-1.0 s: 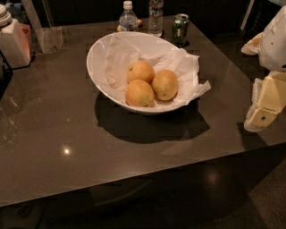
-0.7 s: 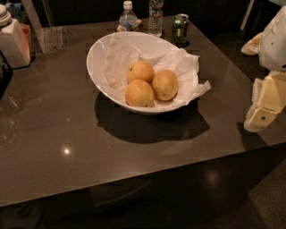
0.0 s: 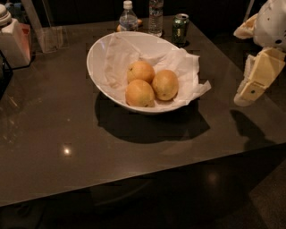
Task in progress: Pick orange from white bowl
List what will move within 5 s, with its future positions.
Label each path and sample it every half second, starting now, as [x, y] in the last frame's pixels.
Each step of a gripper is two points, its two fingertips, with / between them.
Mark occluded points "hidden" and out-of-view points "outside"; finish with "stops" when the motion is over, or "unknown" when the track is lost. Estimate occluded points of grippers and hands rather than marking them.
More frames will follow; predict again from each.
robot gripper: [240, 102]/[236, 34] [231, 89]/[229, 25] [225, 84]/[224, 24] [203, 83]/[199, 30] [193, 81]/[189, 35] [189, 79]/[186, 41] [177, 79]/[174, 46] [166, 82]/[163, 51] [163, 87]/[159, 57] [163, 92]/[159, 65] [162, 95]/[157, 69]

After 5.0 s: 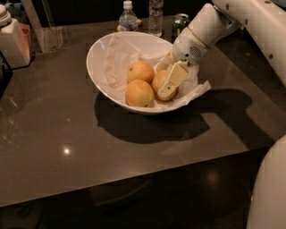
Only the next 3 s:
orange: [165, 85] [165, 85] [165, 85] [165, 86] [166, 87] [169, 82] [171, 68]
robot gripper: [162, 95]/[157, 69] [162, 97]/[158, 71] [162, 98]/[159, 72] [161, 98]/[160, 73] [161, 98]/[161, 75] [164, 94]/[164, 70] [167, 83]/[166, 56]

